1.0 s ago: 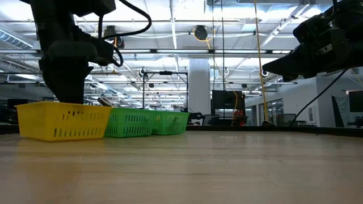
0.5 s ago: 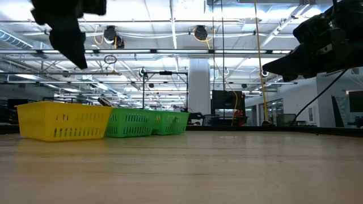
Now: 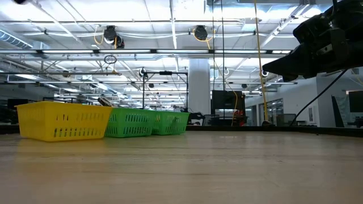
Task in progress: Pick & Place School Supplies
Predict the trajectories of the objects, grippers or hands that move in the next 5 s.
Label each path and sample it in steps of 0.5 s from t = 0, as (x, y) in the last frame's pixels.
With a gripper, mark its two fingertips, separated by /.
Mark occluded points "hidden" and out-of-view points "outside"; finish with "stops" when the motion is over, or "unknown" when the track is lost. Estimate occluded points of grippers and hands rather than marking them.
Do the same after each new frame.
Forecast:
robot's left gripper: outside outside outside outside outside outside (76, 62)/(74, 58) (74, 93)/(75, 93) (62, 120)/(64, 120) (60, 118)/(65, 118) (99, 57)/(97, 39)

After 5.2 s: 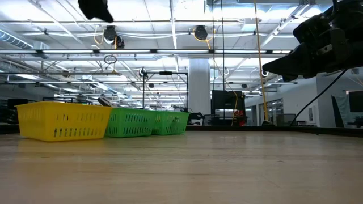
robot's left gripper: (114, 24)/(103, 2) (123, 3)/outside outside outside (125, 22)/(119, 7) (120, 42)/(115, 30) (96, 36)/(90, 23) (95, 42)/(85, 29) (96, 46)/(85, 33) (94, 42)/(80, 29) (93, 43)/(79, 30)

